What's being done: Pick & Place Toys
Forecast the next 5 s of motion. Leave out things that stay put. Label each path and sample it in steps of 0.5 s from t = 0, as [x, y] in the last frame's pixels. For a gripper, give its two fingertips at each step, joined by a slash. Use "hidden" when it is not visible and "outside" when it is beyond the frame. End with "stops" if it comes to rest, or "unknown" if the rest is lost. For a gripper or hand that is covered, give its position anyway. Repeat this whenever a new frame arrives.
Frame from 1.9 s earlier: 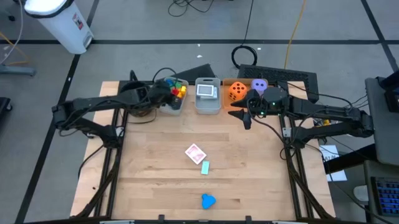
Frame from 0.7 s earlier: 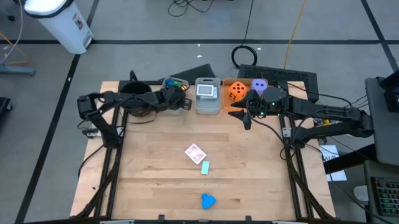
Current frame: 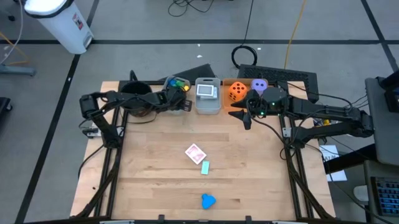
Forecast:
robot's left gripper: [179, 101]/[184, 102] [177, 101]/[184, 103] [180, 99]/[187, 101] [185, 83]/[190, 84] [193, 87]/[193, 90] [193, 128]/[193, 135] [181, 156]/[182, 165] [172, 161]/[172, 172] [168, 160]/[169, 169] stops
robot's right gripper: [228, 112]/[231, 106] [228, 112]/[231, 106] [228, 112]/[231, 106] [228, 112]/[231, 106] [228, 111]/[230, 106] [226, 128]/[226, 124] [213, 159]/[213, 153] [192, 169]/[195, 160] [185, 158]/[190, 150] [185, 146]/[191, 141] [186, 153]/[194, 145]

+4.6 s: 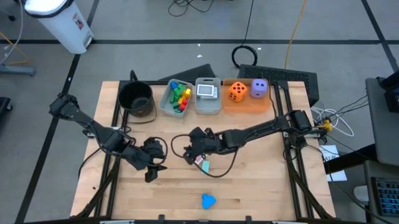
robot's left gripper: [166, 159]/[168, 168] [166, 160]/[167, 169] [166, 160]/[167, 169] [166, 160]/[167, 170] [166, 160]/[167, 170] [168, 155]/[169, 165] [184, 145]/[184, 155] [198, 146]/[200, 154] [205, 137]/[207, 143] [207, 140]/[206, 154] [208, 136]/[205, 153]
robot's right gripper: [185, 147]/[191, 141] [186, 154]/[195, 144] [187, 158]/[197, 146] [189, 159]/[199, 148] [192, 158]/[200, 145] [192, 157]/[201, 145] [205, 146]/[213, 131] [218, 145]/[225, 130] [230, 140]/[235, 128] [232, 143]/[236, 130] [232, 143]/[236, 131]

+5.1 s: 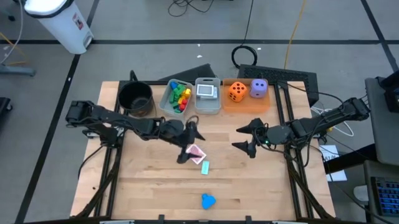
pink playing card box: [196, 154] [196, 154] [196, 154] [196, 154] [196, 154] [196, 154] [196, 151] [196, 144] [198, 134] [200, 129] [201, 130]
robot's left gripper: [206, 140]/[203, 156] [208, 146]/[201, 162] [202, 147]/[192, 160] [201, 148]/[192, 161] [202, 148]/[194, 161] [198, 149]/[191, 163] [196, 150]/[191, 161] [198, 144]/[194, 156] [198, 126]/[198, 140] [202, 120]/[202, 135] [204, 124]/[203, 138]
robot's right gripper: [232, 143]/[236, 131] [232, 144]/[237, 132] [233, 145]/[238, 133] [233, 146]/[238, 134] [234, 146]/[239, 134] [234, 146]/[239, 134] [234, 145]/[239, 134] [233, 144]/[239, 133] [221, 133]/[225, 129] [209, 129]/[212, 128] [206, 128]/[210, 129]

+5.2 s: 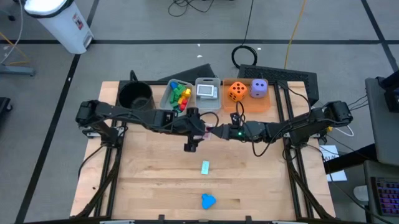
robot's left gripper: [205, 123]/[205, 138] [205, 121]/[204, 136] [205, 121]/[205, 135] [203, 122]/[203, 135] [201, 126]/[202, 138] [195, 138]/[195, 149] [195, 134]/[198, 143] [196, 131]/[200, 144] [200, 126]/[196, 141] [200, 130]/[194, 143] [201, 129]/[194, 142]
robot's right gripper: [206, 128]/[210, 129] [207, 129]/[210, 129] [208, 130]/[209, 130] [207, 130]/[208, 129] [208, 142]/[208, 140] [216, 152]/[216, 147] [233, 145]/[233, 138] [234, 141]/[235, 134] [233, 132]/[235, 125] [229, 132]/[233, 125] [229, 131]/[233, 125]

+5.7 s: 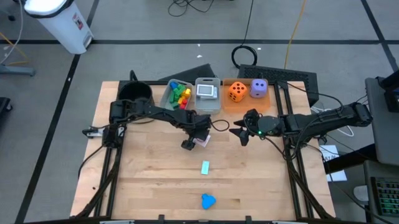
pink playing card box: [200, 138] [200, 138] [200, 138] [200, 138] [200, 136] [199, 131] [198, 114] [201, 111] stops
robot's left gripper: [201, 130]/[195, 143] [202, 130]/[198, 144] [202, 130]/[198, 144] [202, 131]/[197, 144] [201, 132]/[197, 143] [199, 125]/[197, 137] [197, 106]/[197, 119] [201, 103]/[201, 117] stops
robot's right gripper: [229, 130]/[234, 124] [229, 130]/[234, 123] [229, 130]/[234, 123] [229, 130]/[234, 123] [230, 129]/[234, 123] [238, 124]/[241, 119] [227, 121]/[232, 119] [211, 116]/[214, 116] [208, 112]/[211, 112] stops

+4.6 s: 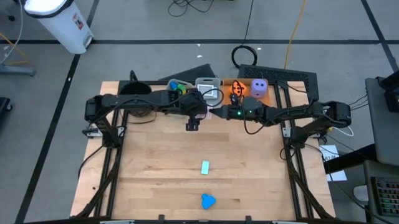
pink playing card box: [202, 111] [202, 112] [204, 108] [206, 97] [202, 90] [203, 86] [204, 86] stops
robot's left gripper: [203, 104]/[203, 117] [203, 104]/[203, 118] [202, 97]/[203, 113] [187, 79]/[192, 91] [193, 82]/[193, 94] stops
robot's right gripper: [209, 110]/[210, 110] [209, 111]/[210, 111] [210, 110]/[210, 110] [217, 92]/[217, 93] [207, 81]/[208, 82] [209, 82]/[209, 83] [210, 85]/[210, 86] [209, 85]/[210, 86] [208, 83]/[211, 85] [208, 84]/[211, 86] [211, 84]/[214, 86]

